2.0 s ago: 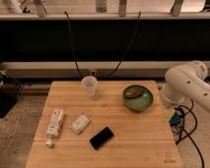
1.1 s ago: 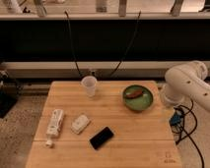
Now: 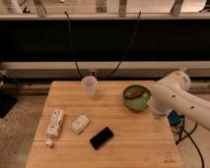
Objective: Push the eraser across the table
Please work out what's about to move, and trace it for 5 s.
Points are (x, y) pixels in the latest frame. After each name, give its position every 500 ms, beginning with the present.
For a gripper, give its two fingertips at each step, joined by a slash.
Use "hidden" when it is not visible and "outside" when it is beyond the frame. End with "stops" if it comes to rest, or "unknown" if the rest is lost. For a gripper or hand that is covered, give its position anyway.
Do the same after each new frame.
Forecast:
robot's right gripper: (155, 132)/(147, 107) (152, 136)/(144, 111) (147, 144)/(138, 119) (144, 147)/(134, 121) (142, 149)/(132, 124) (141, 150)/(131, 125) (141, 151)/(130, 126) (140, 151)/(130, 128) (138, 147)/(133, 134) (135, 143)/(134, 141) (133, 144)/(132, 141)

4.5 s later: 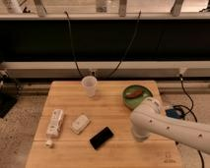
robot's right gripper: (135, 143)/(134, 141) (133, 144)/(132, 141) (131, 144)/(130, 142) (128, 145)/(127, 142) (124, 144)/(123, 142) (123, 144)/(122, 141) (121, 143)/(120, 140) (118, 142)/(116, 140) (118, 142)/(116, 140) (115, 141)/(114, 139) (112, 140)/(111, 138)

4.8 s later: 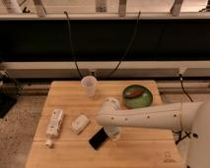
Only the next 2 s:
black rectangular eraser: (100, 138) (98, 138) (96, 138) (94, 138) (92, 139)
robot's right gripper: (113, 140)/(111, 138) (112, 140)/(111, 138) (104, 137)/(103, 135) (102, 135)/(101, 133) (100, 135)/(98, 133)

